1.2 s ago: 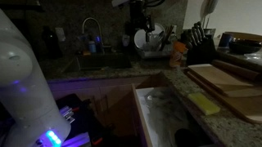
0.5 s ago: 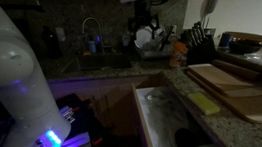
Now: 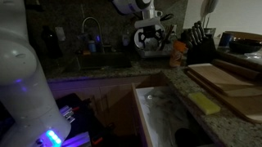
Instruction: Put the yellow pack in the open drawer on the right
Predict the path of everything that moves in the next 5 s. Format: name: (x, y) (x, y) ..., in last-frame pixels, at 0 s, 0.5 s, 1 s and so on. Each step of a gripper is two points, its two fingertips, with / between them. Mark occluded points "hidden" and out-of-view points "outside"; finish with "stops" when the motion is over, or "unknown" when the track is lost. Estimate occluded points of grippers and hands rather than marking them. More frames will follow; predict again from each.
gripper: (158, 46)/(145, 48) (165, 43)/(153, 47) (193, 21)/(176, 29) (190, 25)/(173, 31) (193, 36)/(177, 40) (190, 40)/(175, 42) (188, 44)/(175, 44) (183, 49)/(171, 48) (180, 52)/(170, 51) (176, 52)/(173, 52) (178, 50)/(177, 50)

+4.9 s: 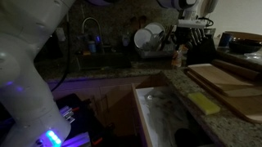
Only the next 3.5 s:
orange-yellow snack pack: (178, 54) (183, 52) (175, 44) (162, 52) (157, 65) (152, 78) (147, 90) (145, 97)
gripper: (177, 50)/(177, 50) (178, 44)/(178, 44) (170, 25)/(169, 25) (162, 25)/(162, 25) (170, 44)/(169, 43) (178, 53)/(177, 53) (179, 56)/(175, 53) (180, 54)/(167, 44)

